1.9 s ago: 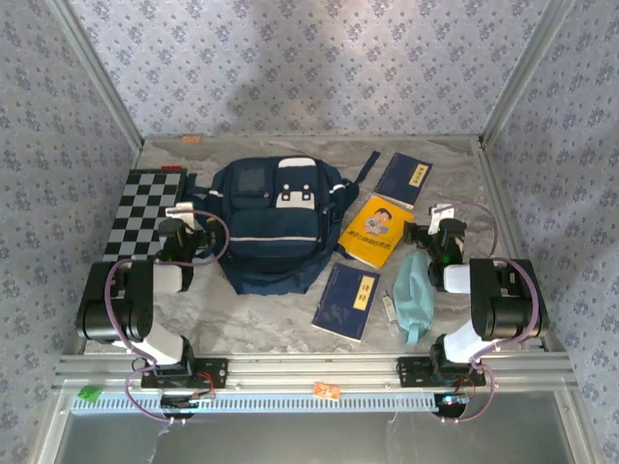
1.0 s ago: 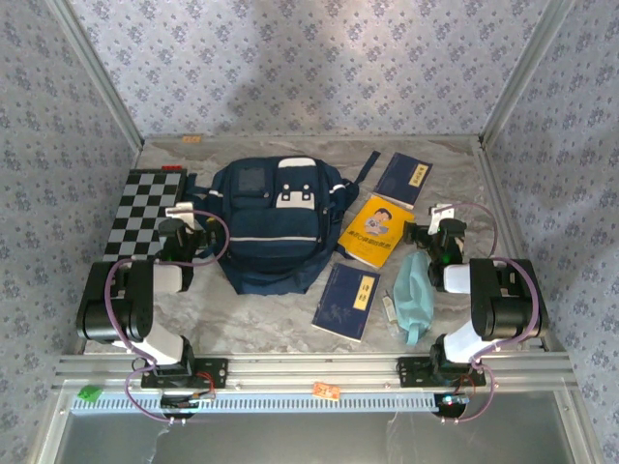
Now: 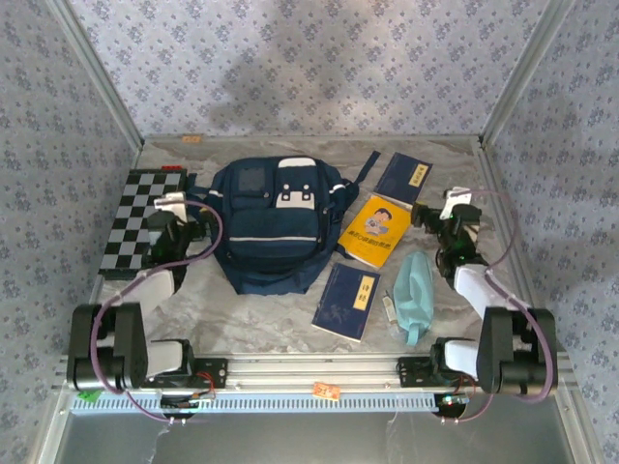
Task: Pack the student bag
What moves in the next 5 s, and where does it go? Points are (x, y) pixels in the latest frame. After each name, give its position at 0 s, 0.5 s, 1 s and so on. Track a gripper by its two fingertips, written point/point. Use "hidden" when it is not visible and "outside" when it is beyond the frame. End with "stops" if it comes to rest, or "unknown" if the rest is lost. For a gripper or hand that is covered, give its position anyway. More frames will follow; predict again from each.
navy backpack: (276, 221) (275, 221) (274, 221) (274, 221) (274, 216) (274, 211) (275, 206) (294, 191) (305, 183) stops
robot's left gripper: (169, 214)/(204, 210) (163, 224)/(192, 206) (228, 255)/(252, 236) (242, 288)/(263, 263) (212, 244)/(232, 219) (218, 237)/(243, 218) (276, 275)/(303, 268) (261, 228)/(284, 225) (282, 242)/(302, 247) (294, 236)/(313, 242) (304, 228)/(304, 228)
robot's right gripper: (422, 204)/(456, 209) (420, 216)/(447, 233) (350, 232)/(378, 242) (322, 232)/(334, 236) (306, 235)/(308, 236) (319, 229)/(340, 240) (330, 228)/(338, 233) (328, 215)/(329, 215) (324, 215)/(324, 215) stops

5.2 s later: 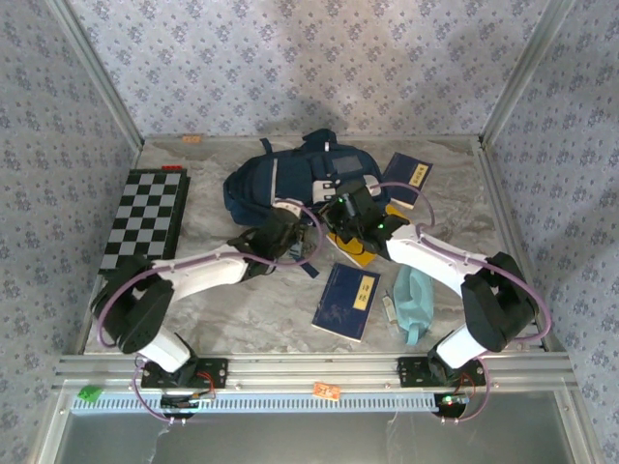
navy backpack: (305, 183) (298, 185) (271, 204) (272, 205) (284, 197) stops
yellow book: (368, 231) (368, 231) (369, 231) (370, 231) (371, 231) (372, 231) (378, 232) stops
robot's left gripper: (295, 228)/(295, 228) (268, 236)/(268, 236) (313, 240)/(314, 240) (317, 246)/(317, 246) (274, 254)/(274, 254) (283, 252)/(283, 252) (284, 254)/(284, 254) (259, 247)/(259, 247) (226, 232)/(226, 232) (207, 224)/(207, 224) (256, 250)/(268, 248)
robot's right gripper: (325, 213)/(325, 213) (333, 211)/(334, 211) (337, 184)/(353, 200) (318, 219)/(322, 225) (341, 194)/(341, 195) (319, 223)/(337, 240) (310, 240)/(315, 245) (318, 233)/(318, 233) (323, 237)/(324, 238) (321, 236)/(322, 237) (335, 252)/(355, 258)

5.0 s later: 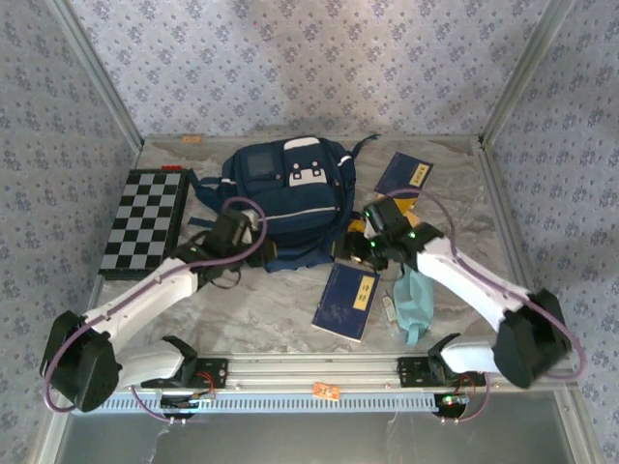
dark blue notebook with yellow label: (346, 302) (346, 302) (345, 301) (344, 301) (343, 300) (342, 299) (334, 288) (325, 276) (320, 267) (322, 263) (326, 253)
robot's left gripper: (258, 251)/(270, 249) (311, 296)/(323, 296) (316, 298)/(323, 298) (317, 297)/(322, 297) (317, 297)/(322, 297) (318, 297)/(322, 297) (290, 281)/(307, 277) (283, 273)/(299, 262) (288, 276)/(301, 268) (302, 278)/(307, 275) (303, 265)/(304, 265)
robot's right gripper: (337, 253)/(356, 259) (358, 302)/(376, 309) (349, 299)/(370, 306) (344, 299)/(370, 308) (347, 294)/(363, 300) (356, 297)/(358, 298) (350, 286)/(350, 286) (328, 255)/(328, 255) (331, 264)/(331, 264) (334, 264)/(335, 264) (338, 259)/(355, 270)

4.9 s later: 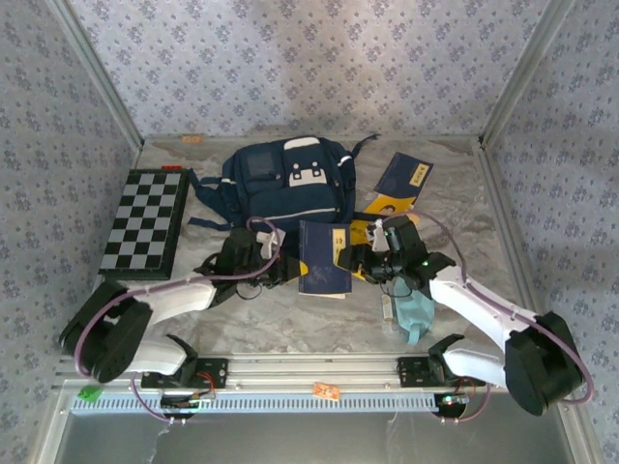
navy backpack: (284, 200) (284, 200) (284, 200) (284, 200) (284, 200) (284, 200) (284, 200) (283, 205) (279, 209) (274, 213) (267, 216)
dark blue notebook with yellow label: (325, 259) (328, 229) (330, 201) (323, 212) (348, 218) (374, 223) (375, 224) (356, 237) (325, 232) (285, 214) (276, 204)
robot's left gripper: (305, 270)/(306, 270) (308, 233)/(309, 233) (312, 220)/(312, 219) (305, 229)/(305, 228) (284, 227)/(298, 228) (293, 228)/(306, 242) (298, 223)/(304, 231) (296, 195)/(296, 196) (283, 175)/(283, 176) (272, 171)/(272, 172) (258, 175)/(258, 175)
robot's right gripper: (337, 262)/(348, 269) (334, 251)/(351, 266) (337, 225)/(344, 239) (344, 224)/(346, 228) (364, 228)/(365, 229) (388, 235)/(389, 236) (390, 235)/(391, 237) (388, 243)/(389, 244) (343, 247)/(345, 248) (293, 219)/(295, 220) (270, 205)/(282, 211)

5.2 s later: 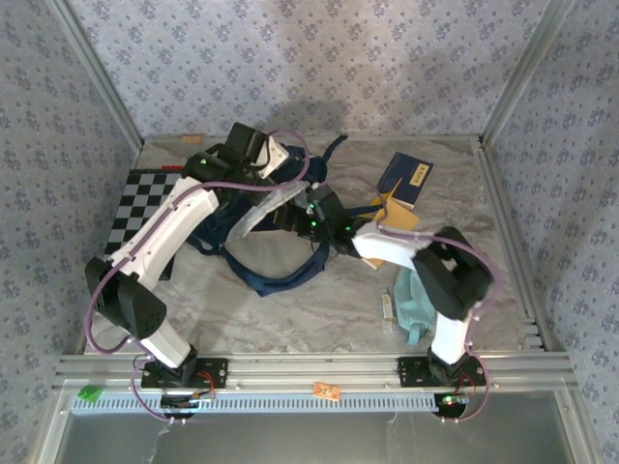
robot's left gripper: (259, 181)/(259, 181) (271, 200)/(271, 200) (276, 209)/(276, 209) (275, 207)/(275, 207) (274, 203)/(274, 204) (263, 196)/(263, 196) (260, 199)/(270, 203) (337, 216)/(351, 218) (345, 231)/(352, 231) stops
robot's right gripper: (278, 218)/(295, 225) (336, 224)/(359, 232) (369, 238)/(392, 251) (379, 239)/(398, 250) (366, 229)/(388, 241) (389, 240)/(403, 250) (400, 232)/(414, 245) (395, 233)/(406, 244) (389, 239)/(400, 251) (384, 232)/(394, 242) (387, 228)/(389, 230)

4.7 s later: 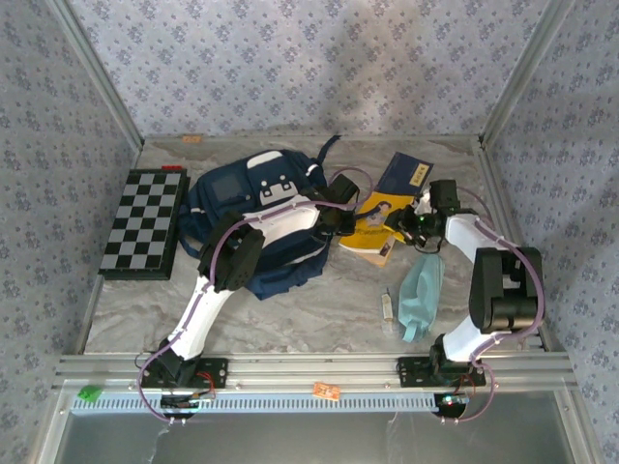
yellow book: (376, 227) (375, 225) (382, 190) (343, 197) (344, 191) (344, 185) (363, 196) (382, 207) (377, 220) (339, 235) (315, 244)
robot's left gripper: (344, 231)/(347, 231) (342, 231)/(348, 231) (305, 205)/(324, 198) (321, 201)/(330, 192) (326, 192)/(327, 191) (331, 183)/(333, 181) (321, 194)/(326, 189) (297, 228)/(315, 238) (298, 231)/(300, 233) (288, 193)/(288, 193) (282, 180)/(282, 180)
robot's right gripper: (385, 225)/(392, 233) (389, 227)/(389, 227) (396, 195)/(397, 195) (365, 201)/(365, 201) (357, 202)/(367, 214) (346, 200)/(353, 214) (357, 207)/(358, 209) (393, 226)/(395, 229) (398, 230)/(399, 232) (372, 244)/(374, 246) (304, 250)/(306, 252)

